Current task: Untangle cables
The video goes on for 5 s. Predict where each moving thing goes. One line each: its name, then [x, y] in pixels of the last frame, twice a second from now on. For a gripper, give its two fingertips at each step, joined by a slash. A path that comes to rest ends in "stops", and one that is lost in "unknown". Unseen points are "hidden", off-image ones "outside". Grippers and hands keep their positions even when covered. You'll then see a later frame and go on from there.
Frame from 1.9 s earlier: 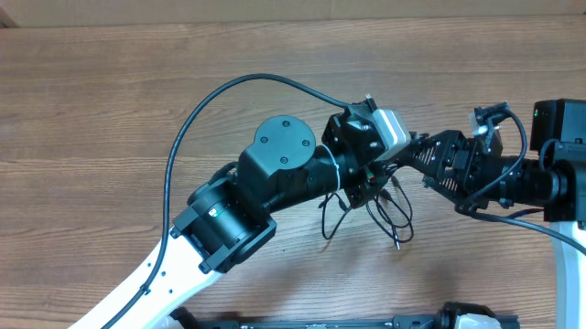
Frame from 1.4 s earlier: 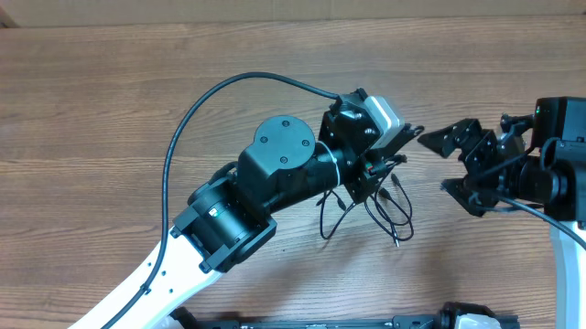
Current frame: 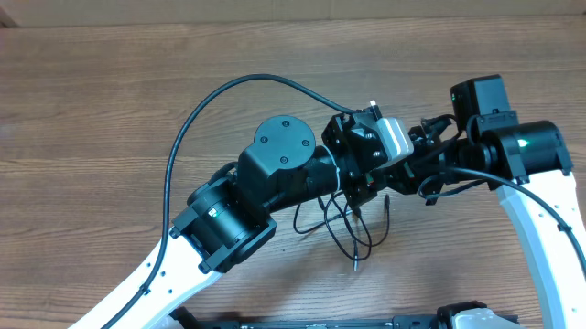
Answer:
tangled black cables: [353, 210] [344, 207] [349, 193] [351, 188] [352, 188] [352, 189] [348, 187] [342, 183] [338, 170] [362, 186] [369, 201]
robot's left gripper: [415, 141]/[415, 141] [378, 135]/[407, 193] [331, 156]/[364, 200] [342, 178]/[373, 195] [363, 180]/[364, 180] [357, 175]/[374, 184] [368, 182]/[368, 182] [367, 175]/[367, 176] [348, 171]/[348, 171] [385, 200]/[385, 201] [402, 184]/[402, 184]
robot's right gripper: [367, 174]/[368, 176] [382, 157]/[382, 157] [428, 150]/[463, 188] [441, 157]/[480, 194] [441, 160]/[481, 197] [441, 164]/[481, 201] [441, 165]/[481, 203] [417, 159]/[459, 185] [396, 173]/[427, 177] [409, 179]/[415, 179] [414, 182]/[414, 182]

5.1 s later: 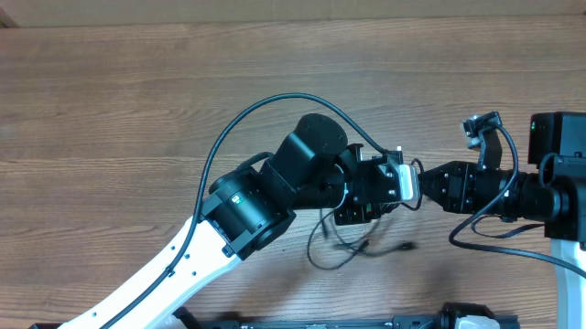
tangled black cables: [370, 204] [374, 207] [375, 208] [378, 212] [378, 205] [372, 183] [372, 175] [383, 168] [398, 163] [408, 168] [401, 166]
robot's left gripper: [402, 184]/[402, 184] [371, 208]/[373, 217] [384, 202]/[388, 220] [394, 208]/[394, 209] [371, 204]/[371, 204] [357, 184]/[357, 184] [369, 166]/[369, 166] [380, 179]/[380, 180] [397, 176]/[396, 176] [335, 103]/[374, 150] [369, 162]/[371, 219]
robot's right gripper: [414, 182]/[414, 182] [416, 178]/[416, 178] [417, 178]/[417, 178] [417, 178]/[417, 178] [420, 173]/[420, 173] [403, 174]/[437, 187] [393, 174]/[405, 192] [395, 170]/[403, 184] [400, 176]/[400, 176] [415, 162]/[415, 162] [397, 151]/[397, 151]

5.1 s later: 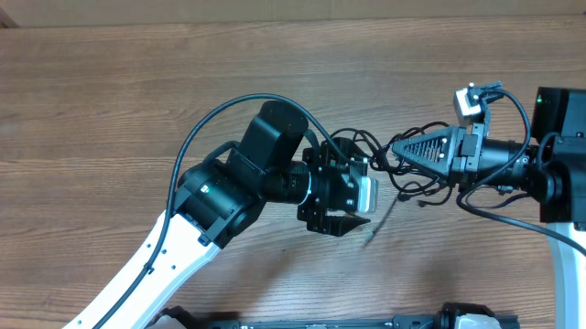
tangled black cables: [399, 165] [396, 165] [394, 172] [391, 174] [388, 164] [395, 163] [405, 167] [411, 190] [412, 205] [420, 209] [439, 219]
robot's left gripper: [372, 164]/[368, 219] [379, 173]/[376, 189] [381, 166]/[377, 191] [379, 177]/[379, 180] [380, 156]/[380, 156] [374, 121]/[374, 121] [393, 115]/[393, 116] [362, 127]/[370, 147] [350, 161]/[360, 193] [377, 178]/[392, 211] [419, 207]/[421, 251]
robot's right gripper: [395, 151]/[395, 151] [394, 152]/[394, 152] [392, 156]/[392, 156] [392, 158]/[392, 158] [392, 163]/[392, 163] [409, 171]/[409, 171] [455, 183]/[459, 186] [453, 186]/[453, 186] [427, 176]/[427, 176] [423, 173]/[428, 176] [410, 164]/[445, 185]

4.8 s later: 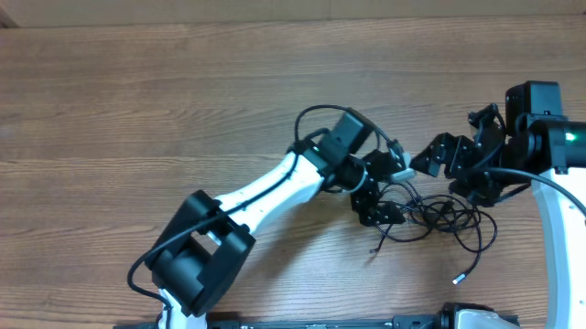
tangled black cables: [437, 218] [442, 221] [449, 218] [449, 218] [396, 196] [342, 174] [323, 190] [315, 194] [312, 189] [329, 176] [348, 154]
robot's left gripper: [396, 185]/[405, 223] [412, 197]/[415, 242] [409, 193]/[413, 236] [418, 217]/[418, 218] [398, 152]/[399, 152] [385, 99]/[385, 99] [368, 91]/[368, 91] [353, 69]/[353, 69] [333, 47]/[333, 47] [286, 24]/[314, 46] [214, 117]/[275, 135]
robot's right gripper: [412, 165]/[447, 185] [412, 159]/[446, 182] [474, 150]/[501, 184] [474, 151]/[501, 184] [464, 165]/[492, 193] [412, 179]/[438, 180] [396, 179]/[421, 171] [342, 202]/[362, 185] [306, 219]/[317, 198] [324, 200]/[324, 200] [374, 139]/[375, 139]

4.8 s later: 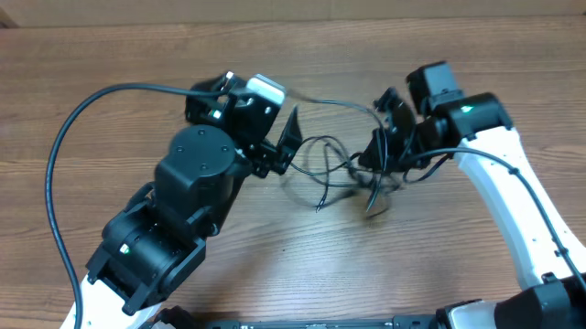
tangled black cables: [348, 166] [348, 134] [350, 128] [353, 134] [355, 160] [354, 169] [349, 170] [352, 162] [368, 173] [373, 173] [386, 168]
robot's left gripper: [228, 82]/[290, 111] [240, 146]/[296, 164] [272, 128]/[295, 163] [313, 100]/[326, 163] [350, 113]/[350, 128] [349, 138]/[349, 139] [330, 154]/[330, 155] [354, 145]/[355, 146] [372, 157]/[372, 157] [389, 165]/[389, 166] [393, 157]/[397, 174]
robot's right gripper: [363, 160]/[363, 160] [370, 120]/[371, 120] [371, 99]/[371, 99] [372, 104]/[372, 104] [367, 129]/[367, 129] [380, 93]/[387, 100] [421, 112]/[438, 118] [401, 138]/[420, 130] [395, 136]/[402, 130] [395, 137]/[397, 135] [396, 139]/[396, 138]

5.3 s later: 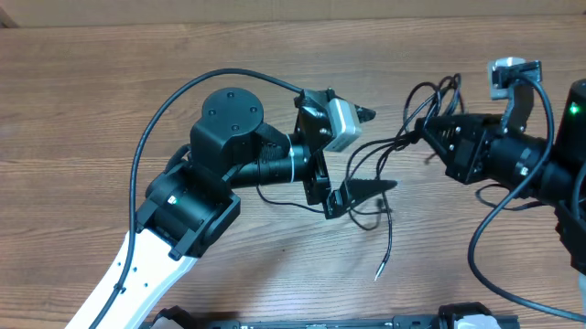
tangled black cables: [397, 159] [395, 184] [389, 179] [384, 174] [384, 163] [381, 167] [376, 179] [374, 181] [375, 193] [372, 186] [370, 178]
robot's left gripper: [373, 118]/[394, 181] [368, 109]/[383, 175] [375, 116]/[376, 183] [354, 110]/[386, 163] [384, 131]/[420, 154] [392, 120]/[409, 127] [382, 115]/[392, 117] [365, 147]/[382, 151] [385, 153]/[410, 164] [397, 162]/[398, 162] [371, 139]/[371, 139]
robot's right gripper: [420, 125]/[420, 125] [414, 163]/[414, 163] [406, 179]/[406, 179] [408, 136]/[408, 136] [411, 116]/[412, 116] [412, 121]/[412, 121] [404, 126]/[404, 126] [403, 123]/[403, 123] [387, 125]/[387, 125] [386, 124]/[386, 124] [433, 128]/[433, 128]

